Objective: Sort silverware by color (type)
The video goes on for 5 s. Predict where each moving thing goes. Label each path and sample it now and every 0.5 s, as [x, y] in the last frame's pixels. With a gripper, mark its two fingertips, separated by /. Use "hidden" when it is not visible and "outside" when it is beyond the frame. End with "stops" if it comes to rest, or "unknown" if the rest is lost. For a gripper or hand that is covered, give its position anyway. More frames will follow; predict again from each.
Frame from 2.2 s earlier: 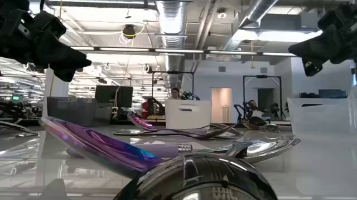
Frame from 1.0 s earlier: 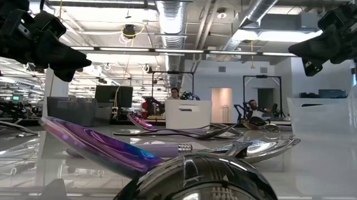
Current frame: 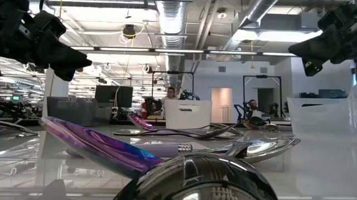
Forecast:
robot's left gripper: [90, 62]/[86, 58] [98, 52]/[97, 47] [125, 55]/[123, 52] [180, 75]/[179, 74] [207, 114]/[205, 114] [204, 132]/[203, 133] [208, 131]/[208, 132] [215, 124]/[215, 124] [212, 113]/[212, 113] [197, 125]/[196, 127] [191, 134]/[189, 136]
robot's right gripper: [288, 53]/[287, 54] [288, 53]/[287, 54] [280, 43]/[280, 44] [278, 50]/[278, 51] stops

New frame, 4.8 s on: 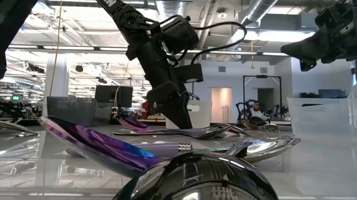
dark metal spoon: [211, 131] [210, 131] [209, 70] [187, 81] [185, 92] [185, 98] hidden hidden hidden hidden hidden
robot's left gripper: [191, 131]/[189, 133] [195, 133]/[195, 133] [206, 74]/[206, 74] [191, 79]/[192, 79] [189, 94]/[189, 94] [185, 99]/[185, 99] [184, 99]/[187, 98] [191, 86]/[195, 82] [188, 57]/[192, 53] [178, 51]/[180, 47] [176, 52]/[175, 47]
robot's right gripper: [281, 50]/[280, 51] [281, 50]/[280, 51] [281, 51]/[280, 52] [280, 47]/[280, 48] [281, 50]/[280, 51] [281, 50]/[280, 50] [281, 50]/[280, 50] [281, 50]/[280, 51] [273, 56]/[272, 59] [270, 93]/[275, 91] [279, 118]/[279, 116]

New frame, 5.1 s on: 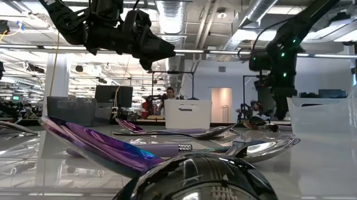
silver spoon: [277, 129] [277, 129] [277, 116] [298, 97] [325, 77] [334, 92] [339, 115] [342, 129] stops
robot's left gripper: [175, 52]/[174, 48] [173, 53]/[172, 48] [172, 51]/[170, 44] [154, 95]/[154, 93] [156, 91]/[155, 89] [157, 88]/[155, 86] [158, 87]/[157, 84] [160, 83]/[158, 80] [163, 78]/[162, 74] [165, 73]/[164, 68] [155, 76]/[151, 69]
robot's right gripper: [279, 121]/[279, 119] [276, 130]/[275, 128] [276, 119]/[276, 118] [273, 77]/[274, 78] [325, 72]/[328, 74] [351, 95]/outside [347, 85]/outside outside outside outside outside

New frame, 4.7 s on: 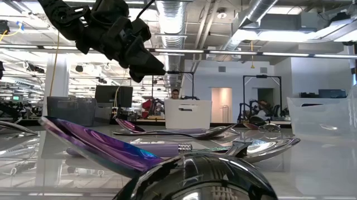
robot's left gripper: [165, 71]/[164, 66] [131, 96]/[128, 91] [54, 94]/[54, 85] outside outside outside outside [22, 99]/[17, 92] [56, 92]/[53, 88] [61, 91]/[57, 87] [69, 89]/[66, 86]
robot's right gripper: outside outside outside outside outside outside [296, 30]/[293, 31] [276, 44]/[276, 44] [260, 93]/[260, 93] [267, 115]/[264, 113] [264, 125]/[260, 124]

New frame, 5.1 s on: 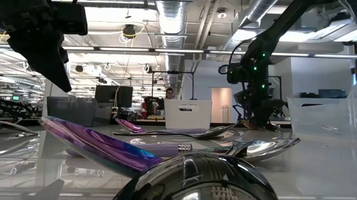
iridescent gold and blue spoon: [263, 128] [258, 118] [251, 96] [216, 38] [180, 33] [172, 36] [164, 41] [132, 61] [99, 80] [85, 95] [83, 102]
robot's left gripper: [70, 89]/[67, 86] [86, 82]/[83, 80] [135, 66]/[134, 66] [171, 34]/[171, 29] [177, 40]/[176, 36] [175, 39]/[174, 37] [173, 43]/[173, 43] [118, 54]/[118, 54] [93, 82]/[93, 82] [80, 98]/[80, 98] [78, 107]/[78, 107]
robot's right gripper: [263, 128]/[259, 126] [263, 129]/[263, 129] [248, 95]/[248, 95] [207, 17]/[207, 18] [171, 13]/[171, 13] [167, 20]/[167, 21] [172, 24]/[170, 30] [185, 36]/[181, 46] [187, 36]/[182, 45] [189, 38]/[183, 47] [189, 39]/[183, 48]

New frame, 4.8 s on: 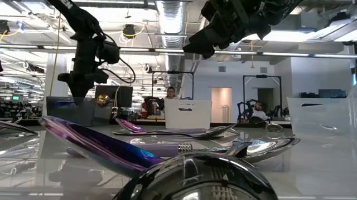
robot's left gripper: [78, 105]/[78, 105] [77, 107]/[77, 107] [81, 101]/[84, 102] [113, 82]/[115, 81] [171, 56]/[169, 54] [204, 99]/[204, 96] [208, 125]/[209, 125] [204, 139]/[204, 142] [206, 139]/[206, 139] [205, 89]/[205, 89] [202, 112]/[202, 112]
robot's right gripper: [189, 39]/[183, 48] [190, 40]/[184, 49] [192, 44]/[186, 53] [219, 75]/[213, 84] [236, 84]/[233, 93] [250, 83]/[246, 89] [251, 82]/[245, 88] [251, 83]/[245, 88] [250, 82]/[244, 88] [254, 69]/[248, 76] [254, 58]/[248, 67]

